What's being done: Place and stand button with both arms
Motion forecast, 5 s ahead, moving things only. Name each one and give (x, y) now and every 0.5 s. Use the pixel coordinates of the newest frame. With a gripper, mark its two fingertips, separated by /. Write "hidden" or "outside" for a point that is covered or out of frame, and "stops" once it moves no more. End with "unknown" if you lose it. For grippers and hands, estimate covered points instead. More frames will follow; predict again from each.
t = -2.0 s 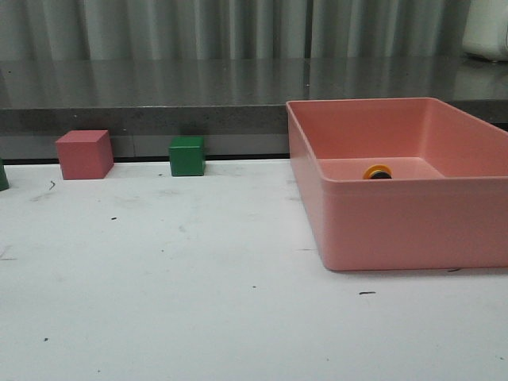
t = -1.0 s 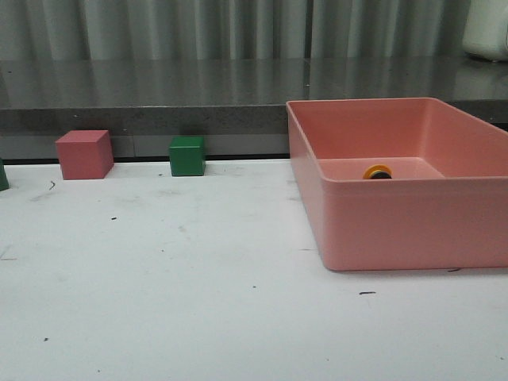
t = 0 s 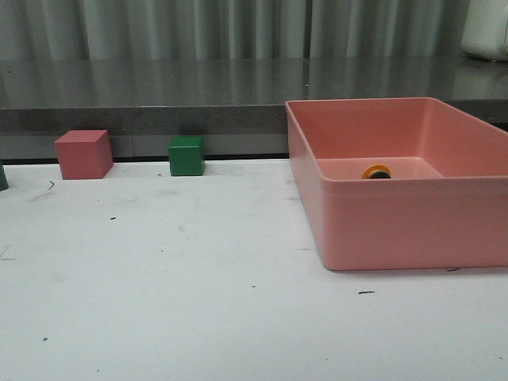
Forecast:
yellow-capped black push button: (384, 193) (384, 193) (384, 193) (384, 193) (384, 193) (384, 193) hidden (308, 141) (145, 125) (124, 196) (145, 225)
robot's right gripper: outside outside outside (428, 36)/(490, 45) (363, 146)/(417, 151) (359, 187)/(410, 192) (372, 195)/(402, 198) (358, 69)/(390, 75) (128, 59)/(170, 68) (101, 203)/(141, 206) (126, 226)/(161, 234)

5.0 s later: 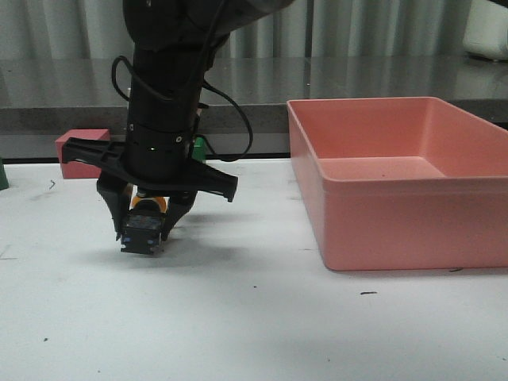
robot's left gripper: outside outside outside outside outside outside outside outside outside (54, 111)/(125, 96) (110, 219)/(175, 207)
robot's right gripper: (126, 226)/(161, 234) (124, 225)/(161, 234) (114, 204)/(161, 216) (135, 112)/(135, 112) (300, 10)/(300, 10) outside outside outside stops

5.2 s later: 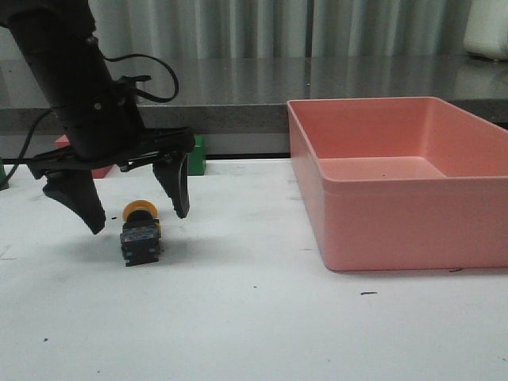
yellow-capped black push button: (141, 233) (144, 233) (137, 231) (103, 152) (86, 154) (79, 206) (77, 224) (73, 218) stops
robot's left gripper: (114, 233)/(178, 221) (138, 239)/(184, 230) (137, 230)/(164, 228) (106, 116)/(133, 113) (70, 123)/(98, 124) (76, 215)/(102, 217) (75, 213)/(104, 216) (64, 196)/(110, 200) (20, 80)/(71, 81) outside outside

